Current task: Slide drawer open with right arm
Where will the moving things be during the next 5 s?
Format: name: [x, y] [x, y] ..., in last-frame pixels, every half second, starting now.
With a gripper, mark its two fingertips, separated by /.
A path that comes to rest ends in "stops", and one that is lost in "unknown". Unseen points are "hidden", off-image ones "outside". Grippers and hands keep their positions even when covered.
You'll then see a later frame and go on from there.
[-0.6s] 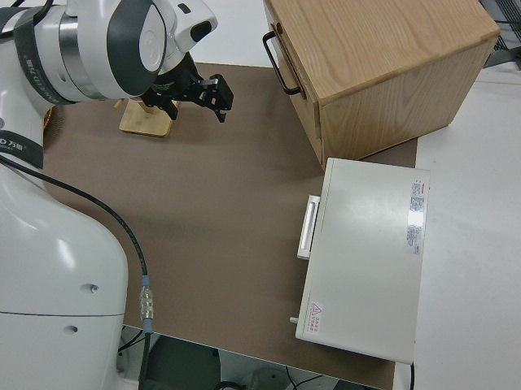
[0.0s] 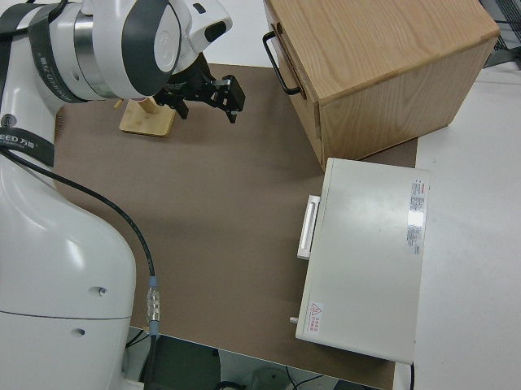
black robot gripper: [233, 123]/[184, 118] [222, 114]/[177, 118] [211, 106]/[170, 118] [215, 88]/[189, 109] [222, 68]/[212, 99] [239, 59]/[236, 93] [260, 55]/[260, 88] [268, 51]/[270, 82] [274, 47]/[277, 75] [274, 51]/[277, 70] [274, 56]/[276, 65]

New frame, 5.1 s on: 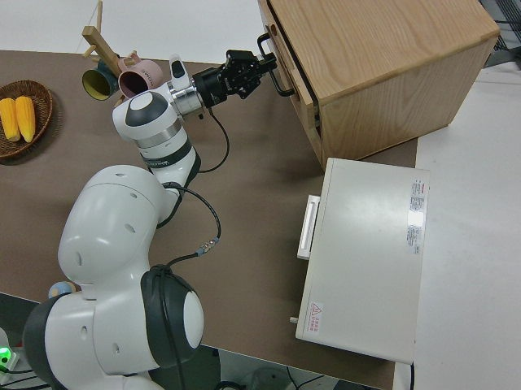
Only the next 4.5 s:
wooden drawer with black handle: [341, 53] [304, 67] [267, 81] [242, 90] stops
black robot gripper: [274, 58]/[275, 64] [235, 74]/[237, 80] [197, 89]/[199, 96] [169, 99]/[173, 108] [163, 98]/[171, 113] [157, 96]/[169, 118] [150, 101]/[154, 122] [141, 108]/[133, 126] [161, 114]/[138, 125] [197, 119]/[155, 120]

